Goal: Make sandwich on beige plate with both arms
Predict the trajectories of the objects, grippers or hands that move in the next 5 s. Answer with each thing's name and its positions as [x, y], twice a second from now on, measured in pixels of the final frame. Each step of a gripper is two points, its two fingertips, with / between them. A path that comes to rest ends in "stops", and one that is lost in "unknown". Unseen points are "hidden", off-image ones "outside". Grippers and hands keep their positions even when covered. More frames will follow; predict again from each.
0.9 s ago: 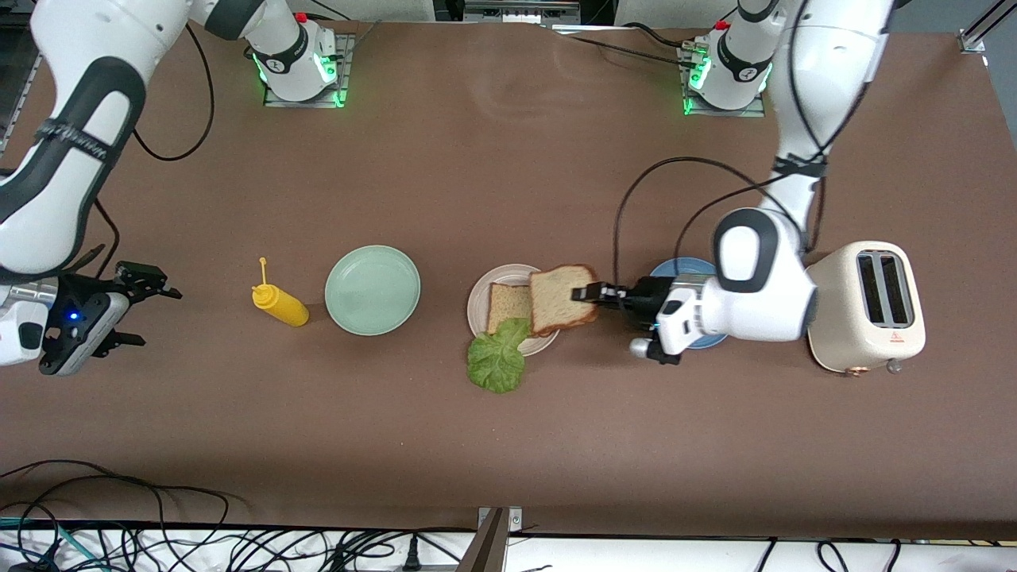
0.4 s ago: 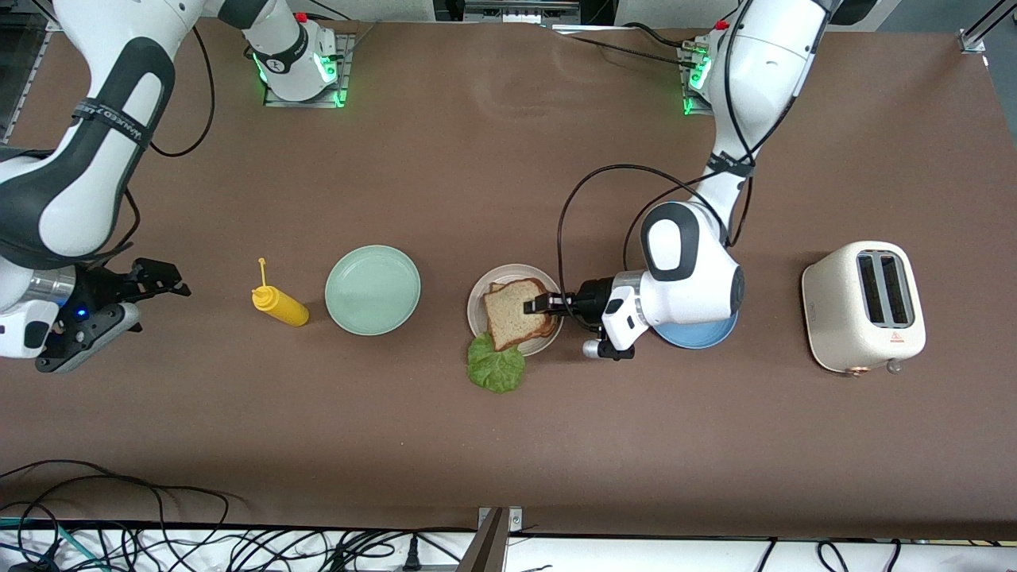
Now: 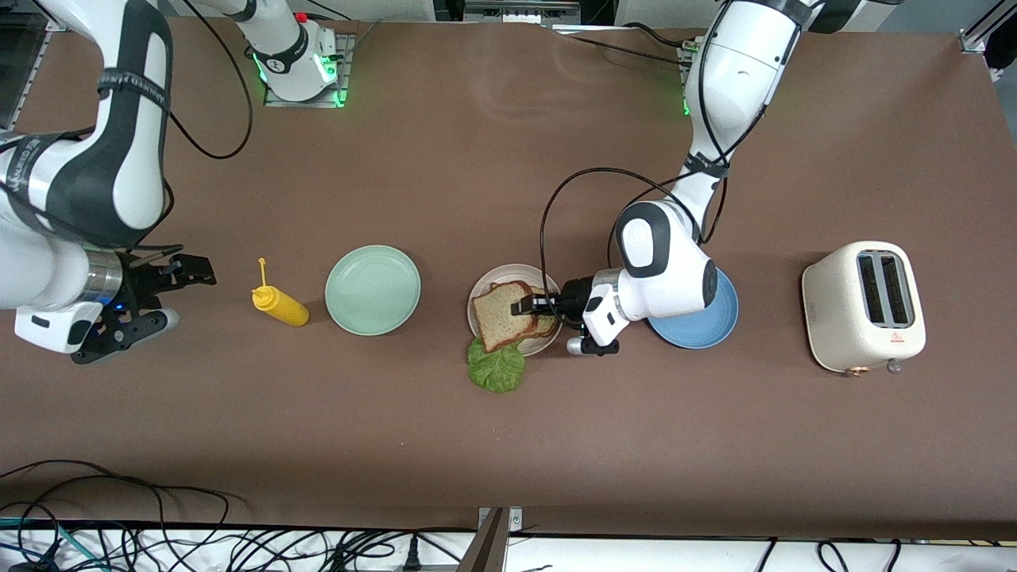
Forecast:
robot's left gripper: [511, 309]/[514, 309] [515, 312]/[520, 313] [533, 321]/[559, 326] [559, 325]/[591, 333] [600, 315]/[637, 325] [655, 301]/[696, 313] [745, 292]/[794, 301] [795, 275]/[850, 282] [841, 225]/[900, 230] [865, 160]/[929, 166] [874, 150]/[941, 154]
robot's right gripper: [157, 301]/[209, 278] [138, 267]/[197, 261] [86, 218]/[145, 217] [93, 209]/[155, 207] [66, 191]/[129, 192] stops

